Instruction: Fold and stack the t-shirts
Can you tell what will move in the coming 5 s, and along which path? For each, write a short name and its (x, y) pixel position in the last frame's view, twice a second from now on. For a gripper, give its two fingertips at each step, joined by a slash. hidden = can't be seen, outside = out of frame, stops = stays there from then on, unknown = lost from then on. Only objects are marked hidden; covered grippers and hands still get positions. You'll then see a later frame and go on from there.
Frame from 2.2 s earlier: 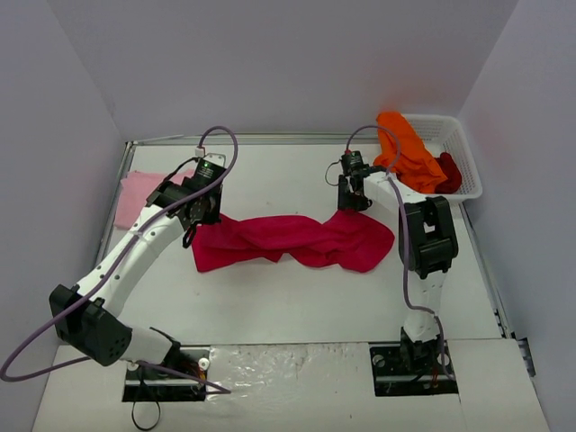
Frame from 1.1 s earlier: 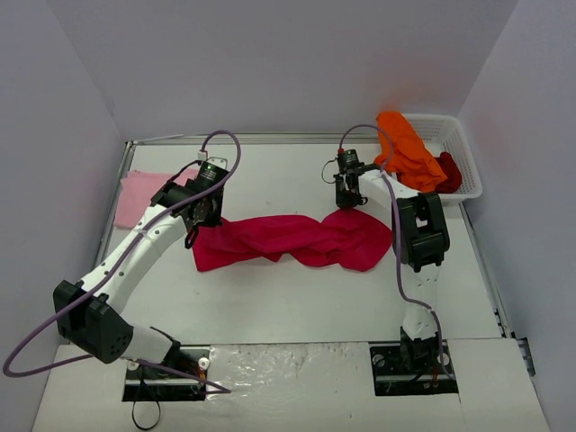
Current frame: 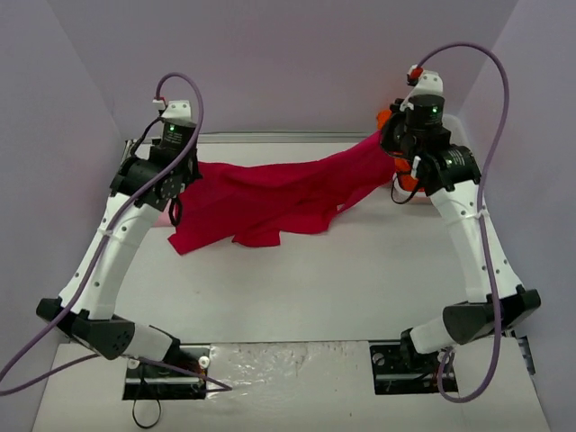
crimson t-shirt: (277, 194) (286, 205) (283, 219) (281, 225) (287, 222) (291, 222) (284, 222) (279, 235) stops
robot's left gripper: (181, 170)/(181, 170) (122, 182)/(122, 182) (149, 150)/(149, 150) (182, 136)/(182, 136) (171, 197)/(171, 197) (135, 208)/(135, 208) (157, 144)/(157, 144) (179, 154)/(197, 155) (180, 177)/(206, 179) (203, 210)/(203, 210) (207, 188)/(207, 188)
robot's right gripper: (384, 131)/(384, 131) (443, 133)/(443, 133) (415, 94)/(415, 94) (371, 90)/(371, 90) (373, 151)/(373, 151) (434, 132)/(434, 132) (385, 70)/(385, 70) (359, 110)/(376, 112) (350, 145)/(368, 147) (350, 182)/(350, 182) (350, 178)/(350, 178)

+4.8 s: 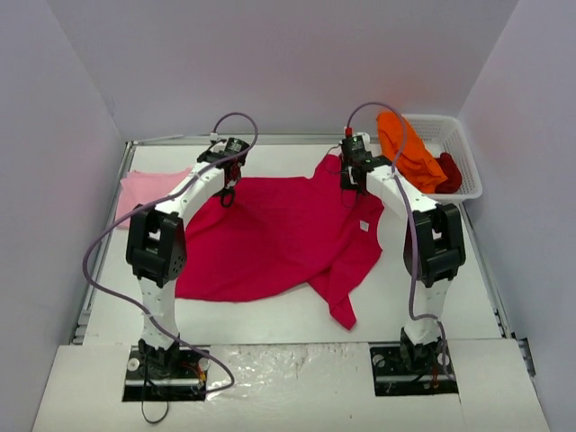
crimson t-shirt: (279, 238) (279, 238) (279, 238) (283, 231) (288, 224) (292, 219) stops
robot's left gripper: (210, 195)/(210, 195) (200, 194)/(200, 194) (200, 201)/(200, 201) (202, 196)/(202, 196) (201, 191)/(201, 191) (200, 188)/(200, 188) (189, 164)/(197, 163) (191, 223)/(200, 223) (188, 228)/(198, 228) stops
robot's right gripper: (349, 185)/(349, 185) (345, 178)/(345, 178) (343, 188)/(343, 188) (355, 184)/(355, 184) (364, 169)/(364, 169) (359, 166)/(360, 167) (349, 153)/(363, 155) (333, 195)/(342, 194) (330, 267)/(340, 266) (329, 276)/(340, 275) (333, 282)/(345, 281)

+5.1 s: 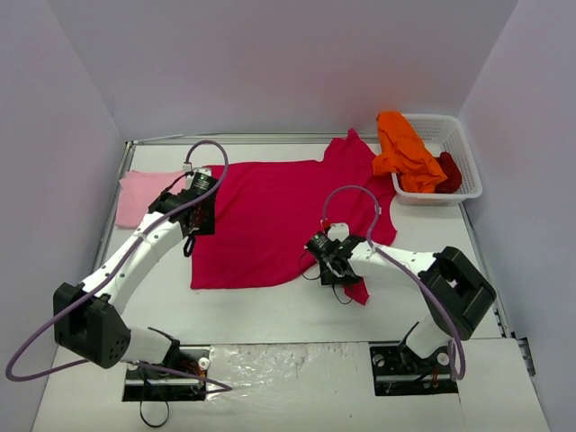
robot's left gripper: (190, 231)/(200, 230) (191, 231)/(201, 231) (189, 231)/(202, 231) (188, 230)/(202, 229) (192, 231)/(206, 231) (194, 232)/(208, 232) (194, 231)/(208, 231) (191, 221)/(212, 219) (189, 216)/(221, 214) (194, 216)/(225, 213) (195, 212)/(226, 209)
robot's right gripper: (333, 282)/(345, 281) (332, 277)/(345, 277) (334, 232)/(368, 236) (388, 215)/(418, 226) (386, 211)/(416, 215) (383, 218)/(412, 220) stops

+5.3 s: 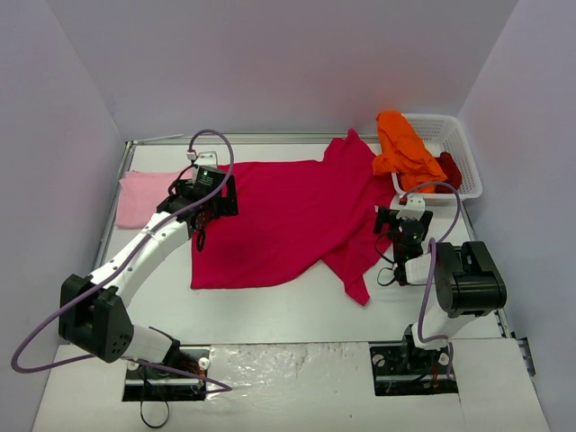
robot's left gripper: (194, 210)/(226, 207) (187, 203)/(220, 198) (160, 199)/(193, 193) (161, 203)/(194, 203) (156, 205)/(189, 208) (144, 204)/(176, 207) (144, 201)/(177, 204) (147, 201)/(180, 204) (160, 206)/(191, 214) (165, 220)/(194, 232) (195, 221)/(198, 223)
robot's right gripper: (383, 216)/(412, 218) (383, 216)/(412, 218) (383, 216)/(412, 218) (383, 216)/(412, 218) (383, 216)/(412, 218) (383, 216)/(412, 218) (377, 197)/(406, 195) (365, 198)/(391, 186) (364, 231)/(387, 217) (352, 260)/(364, 238) (360, 234)/(360, 234)

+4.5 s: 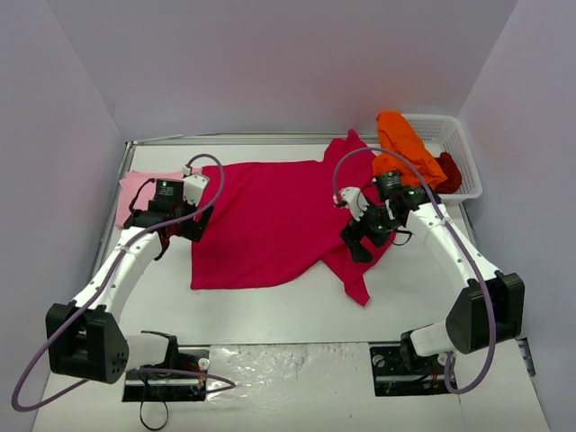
crimson t-shirt: (292, 219) (292, 219) (292, 219) (292, 217) (291, 210) (291, 204) stops
robot's left gripper: (165, 220)/(195, 232) (194, 222)/(198, 224) (213, 214)/(213, 214) (215, 208)/(215, 208) (209, 199)/(209, 199) (207, 189)/(207, 189) (189, 171)/(195, 173) (163, 205)/(173, 209) (154, 216)/(165, 219) (154, 220)/(164, 223) (156, 223)/(166, 226)
robot's right gripper: (354, 259)/(367, 237) (359, 236)/(359, 236) (362, 208)/(362, 208) (369, 214)/(369, 214) (365, 199)/(365, 199) (363, 191)/(363, 191) (359, 186)/(380, 173) (353, 244)/(361, 230) (354, 270)/(359, 256) (346, 270)/(351, 256) (353, 247)/(353, 247)

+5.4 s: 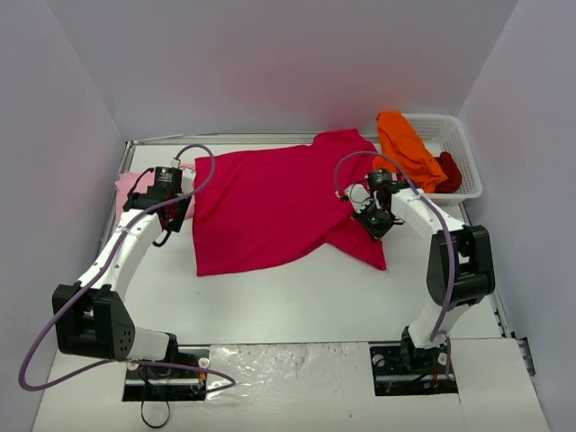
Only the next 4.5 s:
robot's right gripper: (372, 240)/(372, 240) (376, 254)/(385, 247) (369, 251)/(375, 240) (368, 270)/(373, 260) (365, 272)/(370, 262) (370, 261)/(370, 261) (369, 265)/(369, 265) (357, 268)/(357, 268) (357, 241)/(358, 240) (354, 233)/(359, 224)

